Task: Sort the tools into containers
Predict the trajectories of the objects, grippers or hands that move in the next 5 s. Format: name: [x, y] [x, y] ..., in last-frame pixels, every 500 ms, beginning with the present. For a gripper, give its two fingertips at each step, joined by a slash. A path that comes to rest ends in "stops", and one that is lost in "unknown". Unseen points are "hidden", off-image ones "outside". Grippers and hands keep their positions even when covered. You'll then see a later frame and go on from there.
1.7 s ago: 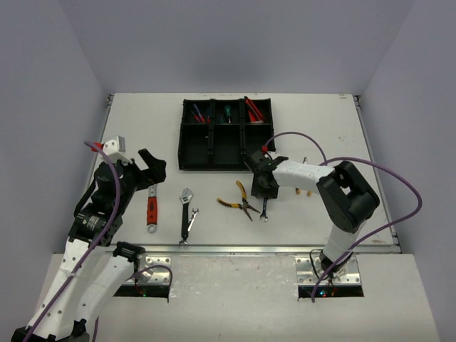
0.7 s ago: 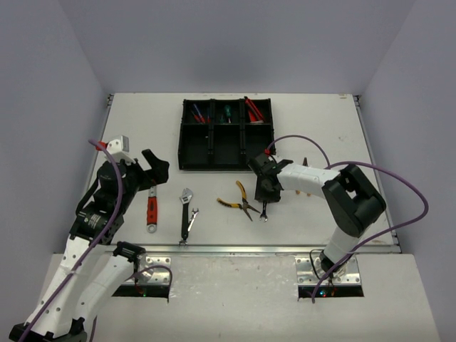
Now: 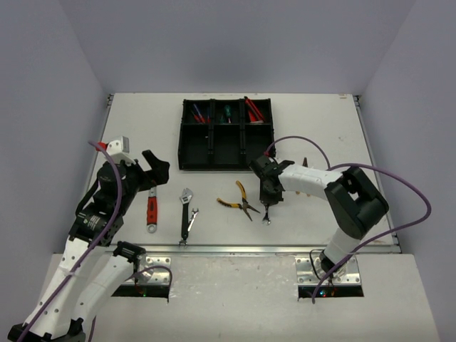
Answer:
small silver open-end wrench: [268, 206] [268, 203] [259, 199] [245, 196] [240, 194] [242, 195] [206, 156] [196, 148] stops
robot's left gripper: [142, 167]/[168, 164] [158, 168]/[181, 167] [207, 182]/[222, 180] [233, 174]/[246, 171] [241, 175]/[245, 174] [244, 178]/[244, 178] [194, 133]/[194, 133] [182, 129]/[182, 129] [176, 134]/[194, 126] [134, 131]/[160, 119] [119, 172]/[147, 164]
robot's right gripper: [267, 204]/[268, 204] [271, 201]/[272, 201] [260, 197]/[260, 197] [243, 195]/[244, 195] [239, 193]/[240, 192] [232, 189]/[244, 186] [252, 187]/[276, 183] [258, 192]/[283, 187] [249, 199]/[272, 192] [210, 207]/[235, 201] [191, 216]/[215, 215]

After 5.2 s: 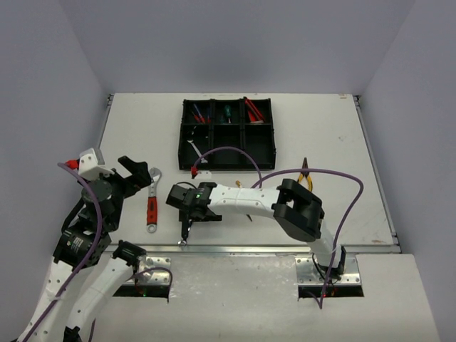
small silver open-end wrench: [189, 227] [187, 227] [185, 227] [190, 229] [199, 226] [207, 218] [207, 218] [206, 219] [208, 219] [215, 218] [218, 202]
black-handled adjustable wrench: [185, 213] [185, 213] [184, 213] [186, 214] [190, 212] stops
robot's right gripper: [189, 216]/[212, 216] [190, 217]/[211, 218] [187, 219]/[209, 221] [193, 222]/[210, 225] [203, 221]/[207, 221] [210, 209]/[212, 209] [201, 212]/[211, 206] [206, 219]/[214, 215] [209, 221]/[210, 220] [221, 220]/[221, 220] [225, 212]/[225, 212]

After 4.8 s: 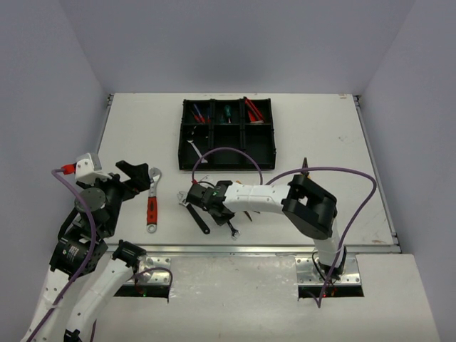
small silver open-end wrench: [224, 219] [209, 177] [201, 156] [199, 151] stops
yellow pliers with spread handles: [240, 202] [240, 202] [240, 202] [240, 202] [240, 202] [240, 202] [240, 202] [240, 202] [241, 205] [237, 192] [234, 147]
robot's right gripper: [227, 219]/[227, 219] [216, 194]/[216, 194] [195, 142]/[195, 142] [195, 135]/[197, 133] [195, 146]/[210, 135] [227, 189]/[246, 176] [242, 198]/[252, 192] [243, 192]/[248, 189] [243, 191]/[243, 191] [243, 183]/[243, 183] [240, 120]/[240, 120]

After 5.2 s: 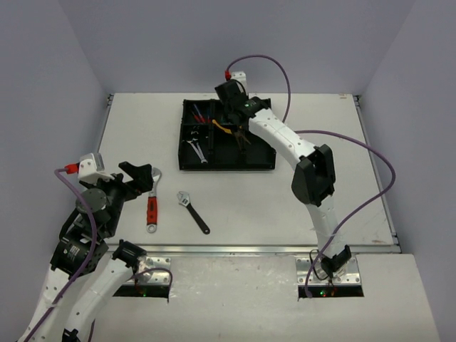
yellow pliers with spread handles: [233, 130] [234, 136] [232, 139] [230, 139] [227, 139] [227, 141] stops
robot's right gripper: [242, 114]/[242, 114] [244, 120]/[244, 120] [241, 123]/[241, 123] [239, 124]/[239, 124] [229, 126]/[242, 127] [232, 132]/[234, 132] [230, 139]/[236, 140] [262, 133]/[285, 136] [307, 184]/[315, 185] [307, 187]/[308, 187] [310, 186]/[310, 186]

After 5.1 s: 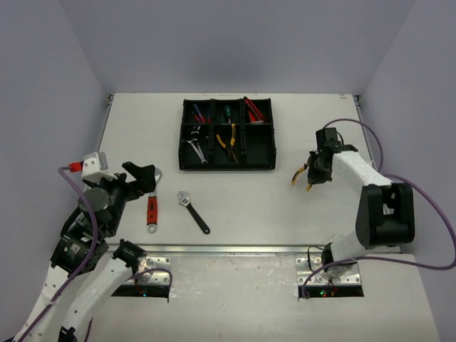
black-handled adjustable wrench: [193, 212] [193, 212] [193, 212] [193, 212] [193, 212] [193, 212] [194, 212] [195, 212] [207, 212] [228, 208] [247, 179]
yellow needle-nose pliers: [306, 171] [276, 150] [232, 130] [227, 139] [227, 144] stops
robot's left gripper: [126, 170]/[154, 166] [126, 170]/[154, 166] [126, 170]/[153, 165] [126, 170]/[154, 165] [133, 170]/[161, 165] [125, 174]/[153, 166] [115, 175]/[142, 165] [117, 173]/[145, 164] stops
robot's right gripper: [311, 182]/[311, 182] [274, 158]/[274, 158] [239, 134]/[239, 134] [232, 143]/[240, 139] [232, 148]/[255, 141] [206, 193]/[225, 183] [186, 209]/[198, 200] [191, 207]/[194, 204] [203, 211]/[206, 210] [223, 202]/[225, 200] [253, 163]/[256, 162]

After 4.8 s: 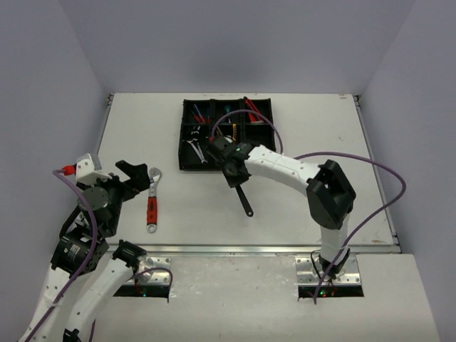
black-handled adjustable wrench: [240, 192] [261, 152] stops
red-handled adjustable wrench: [152, 200] [152, 200] [152, 200] [152, 200] [152, 200] [152, 200] [154, 199] [162, 198] [175, 194] [180, 190] [225, 180]
robot's left gripper: [118, 173]/[145, 165] [118, 173]/[146, 165] [119, 172]/[147, 164] [126, 171]/[154, 164] [137, 183]/[161, 176] [146, 195]/[158, 190] [150, 193]/[154, 191] [149, 197]/[153, 195] [170, 187]/[173, 186] [177, 184]/[180, 181] [163, 167]/[181, 157]
robot's right gripper: [236, 184]/[239, 183] [256, 145]/[259, 144] [257, 146]/[263, 143] [249, 140]/[271, 132] [259, 178]/[281, 173] [259, 180]/[280, 174] [262, 179]/[283, 173] [248, 187]/[263, 178] [203, 219]/[213, 207] [181, 210]/[187, 205] [200, 212]/[202, 212]

